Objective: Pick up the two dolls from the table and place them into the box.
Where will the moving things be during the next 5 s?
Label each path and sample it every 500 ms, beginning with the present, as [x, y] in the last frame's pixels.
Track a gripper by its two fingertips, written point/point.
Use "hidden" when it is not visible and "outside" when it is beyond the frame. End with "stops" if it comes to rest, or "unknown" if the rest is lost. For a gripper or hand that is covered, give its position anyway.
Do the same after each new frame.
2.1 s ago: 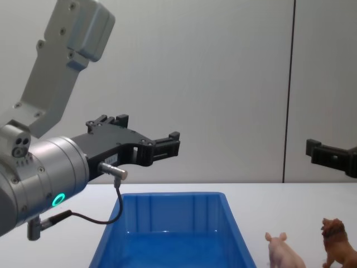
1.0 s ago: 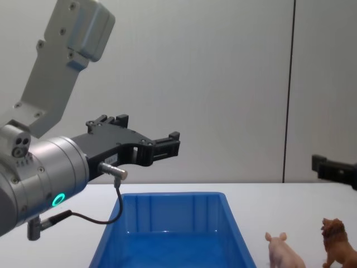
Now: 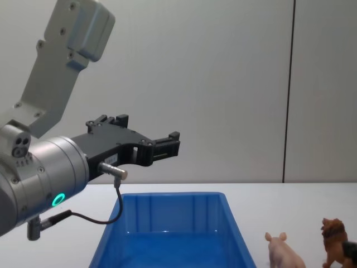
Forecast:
brown toy lion: [341, 247] [341, 247] [337, 239] [314, 201] [290, 163] [248, 156] [197, 206] [168, 260] stops
right gripper: [348, 250]/[356, 238] [341, 260]/[356, 252] [331, 261]/[352, 257] [308, 224]/[329, 219] [285, 187]/[306, 181] [245, 179]/[266, 172] [211, 192]/[236, 183] [218, 193]/[252, 182] [258, 206]/[297, 194] [275, 228]/[312, 218] [275, 250]/[308, 243]

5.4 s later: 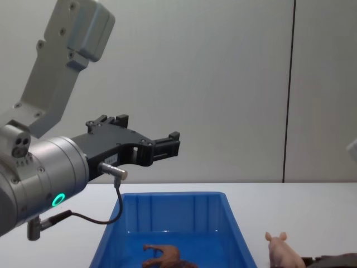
pink toy pig: [285, 257] [273, 220] [260, 182] [213, 202] [157, 235] [158, 238] stops
left gripper: [123, 120]/[175, 138] [123, 120]/[175, 138] [123, 120]/[175, 138] [123, 120]/[175, 138] [123, 120]/[175, 138] [123, 120]/[175, 138] [120, 121]/[172, 140] [84, 158]/[139, 174] [47, 195]/[105, 209] [10, 232]/[71, 243] [6, 258]/[65, 261]
right gripper: [276, 267]/[305, 264] [265, 229]/[290, 223] [255, 189]/[276, 183] [229, 184]/[256, 176] [200, 186]/[234, 178] [234, 190]/[270, 180] [263, 192]/[300, 180] [267, 192]/[304, 180] [272, 192]/[309, 180] [276, 193]/[313, 180] [276, 193]/[313, 180]

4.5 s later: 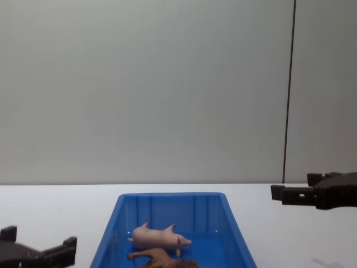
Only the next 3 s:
blue rounded toy: hidden hidden hidden hidden [34, 258] [50, 209] [96, 181]
left gripper: [10, 232]/[71, 243] [6, 258]/[65, 261] outside outside outside [36, 210]/[64, 219] [81, 183]/[108, 190]

